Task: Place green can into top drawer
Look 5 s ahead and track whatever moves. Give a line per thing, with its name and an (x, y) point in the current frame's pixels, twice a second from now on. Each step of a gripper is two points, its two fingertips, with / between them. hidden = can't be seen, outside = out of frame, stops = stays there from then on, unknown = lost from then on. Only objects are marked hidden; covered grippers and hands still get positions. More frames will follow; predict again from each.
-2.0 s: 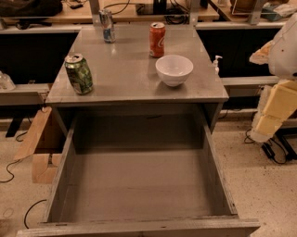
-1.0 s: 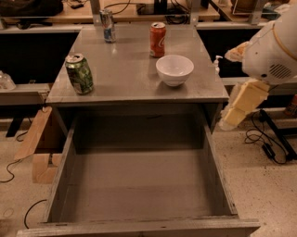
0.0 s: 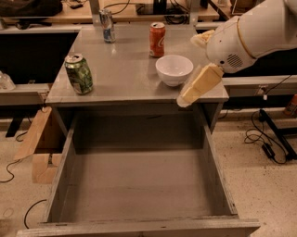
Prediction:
white bowl: (174, 70) (174, 70) (174, 70) (174, 70) (174, 70) (174, 70) (174, 70) (184, 68) (189, 70) stops
robot gripper: (181, 103)/(192, 40) (161, 96)/(174, 40) (143, 94)/(161, 45) (126, 90)/(149, 47) (109, 81)/(135, 40) (105, 80)/(130, 40) (92, 80)/(116, 42) (74, 81)/(96, 41) (69, 82)/(88, 41) (66, 80)/(83, 44) (61, 75)/(74, 50)

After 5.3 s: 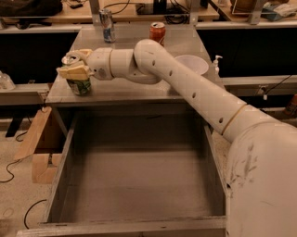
green can: (77, 75) (74, 75) (72, 71) (67, 84) (75, 120) (91, 144) (100, 152) (102, 154) (105, 155) (107, 157) (111, 160)
robot gripper: (58, 71)/(68, 54) (56, 71)/(65, 53) (52, 68)/(62, 49) (43, 83)/(56, 58) (51, 120)/(65, 94) (70, 145)/(82, 123) (83, 153)/(93, 133) (84, 154)/(96, 132) (85, 155)/(100, 132) (86, 160)/(105, 130) (85, 174)/(114, 124)

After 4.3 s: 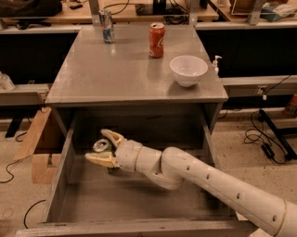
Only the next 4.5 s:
robot gripper: (86, 156)/(103, 131) (85, 170)/(111, 126) (87, 174)/(115, 122) (89, 173)/(116, 119) (94, 174)/(120, 119) (101, 177)/(128, 120) (110, 181)/(139, 123) (121, 168)/(148, 108) (145, 146)/(169, 80) (161, 131)/(182, 61)

